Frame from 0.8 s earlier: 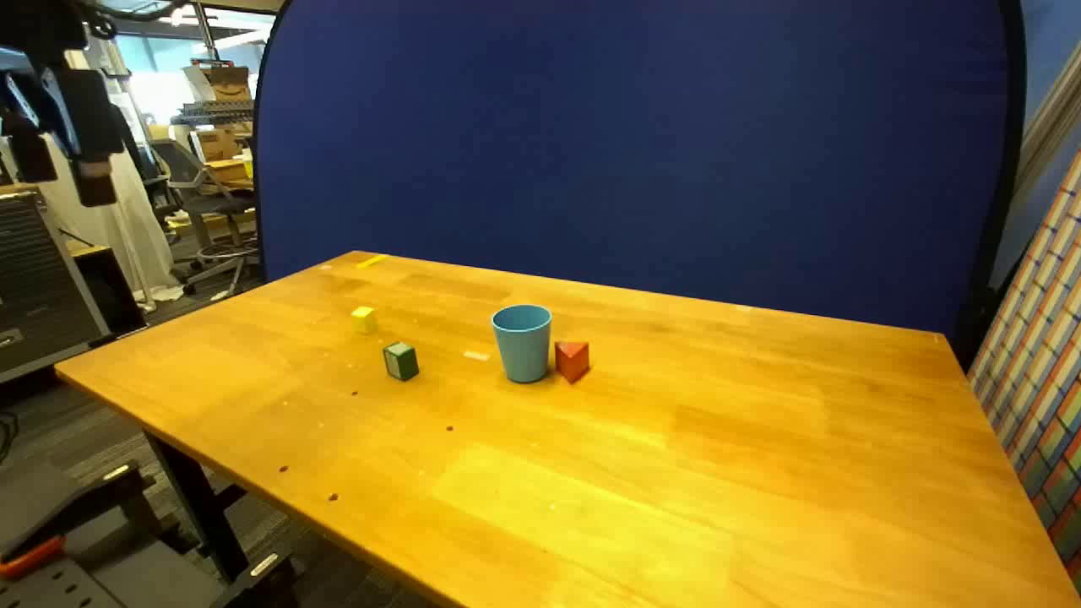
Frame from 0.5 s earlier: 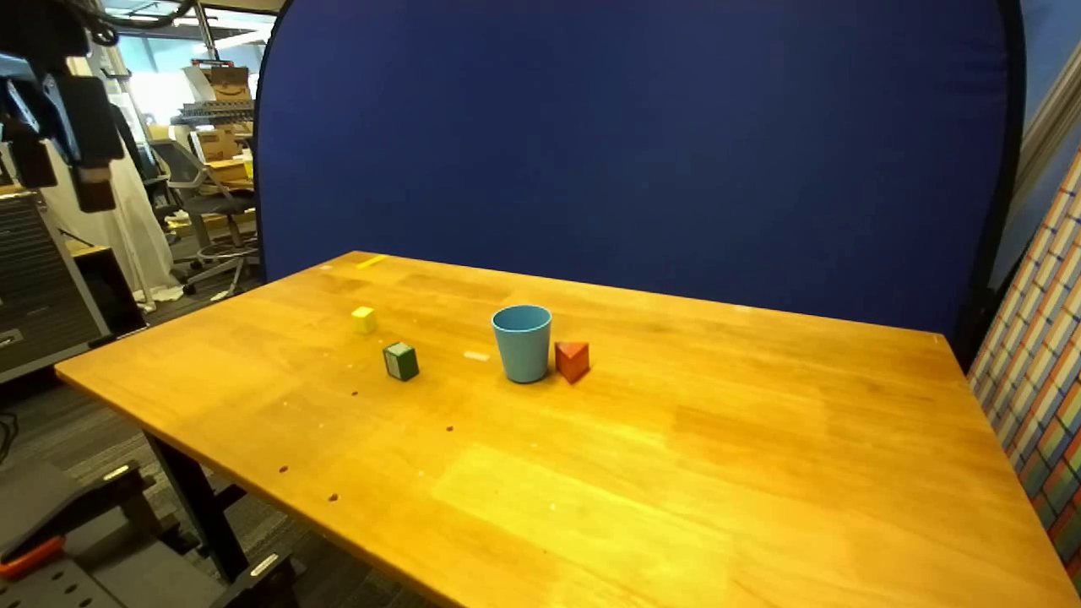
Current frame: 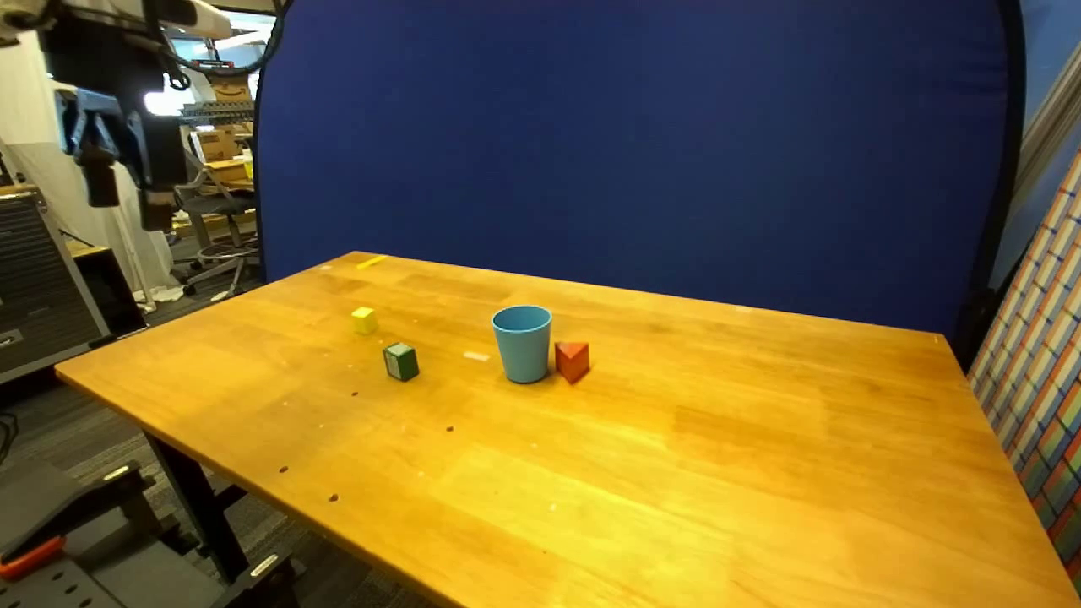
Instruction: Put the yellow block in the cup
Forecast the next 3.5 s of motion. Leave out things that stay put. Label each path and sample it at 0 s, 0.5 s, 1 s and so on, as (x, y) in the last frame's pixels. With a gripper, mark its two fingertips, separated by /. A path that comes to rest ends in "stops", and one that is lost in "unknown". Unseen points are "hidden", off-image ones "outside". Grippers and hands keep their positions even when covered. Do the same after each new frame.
yellow block: (363, 319) (363, 319) (363, 319) (363, 319) (363, 319) (386, 275) (432, 261) (468, 263)
gripper: (159, 227)/(109, 207) (262, 265)/(219, 247) (339, 291)/(300, 279) (374, 313)/(340, 301) (371, 322)/(359, 317) (394, 275)/(384, 270) (431, 256)/(427, 252) (487, 271)/(484, 265)

